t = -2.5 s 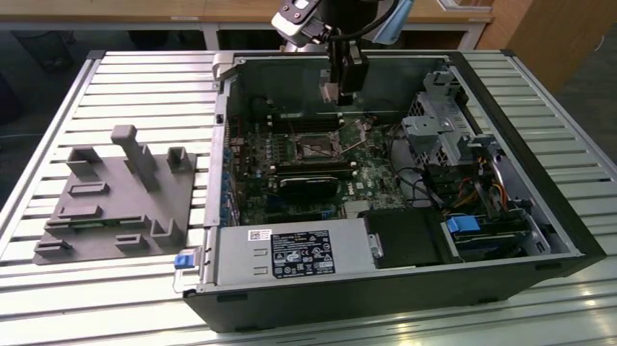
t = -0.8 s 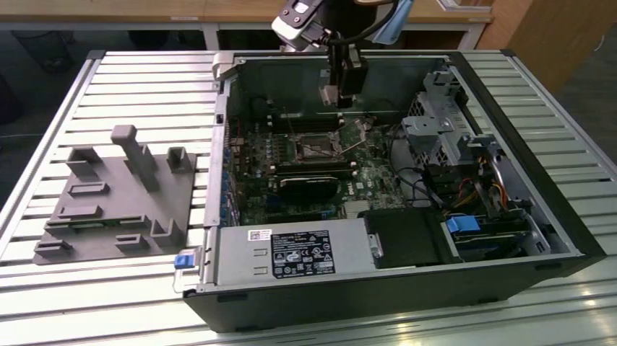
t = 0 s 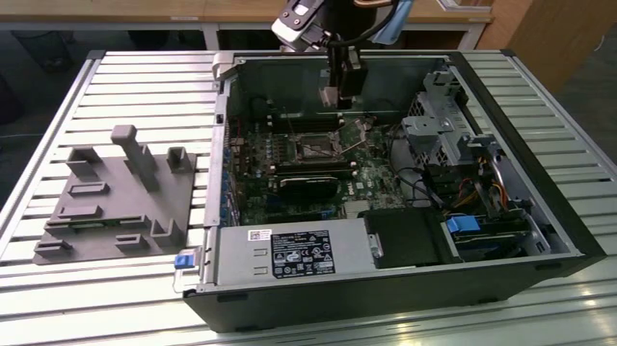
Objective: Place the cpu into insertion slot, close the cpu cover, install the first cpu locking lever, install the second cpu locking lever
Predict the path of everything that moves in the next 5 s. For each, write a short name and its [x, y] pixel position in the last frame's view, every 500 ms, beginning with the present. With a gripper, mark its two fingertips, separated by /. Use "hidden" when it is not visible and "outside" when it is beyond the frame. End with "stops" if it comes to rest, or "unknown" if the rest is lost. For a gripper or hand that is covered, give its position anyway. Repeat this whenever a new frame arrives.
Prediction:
silver square CPU: [335, 96] [334, 99] [333, 101] [333, 104] [333, 106] [333, 107] [333, 109] [332, 110] stops
gripper: [342, 120]/[336, 101] [341, 122]/[335, 103] [341, 125]/[335, 106] [340, 128]/[334, 109] [340, 129]/[334, 110] [340, 130]/[334, 111] [339, 131]/[334, 112] [339, 132]/[333, 113] stops

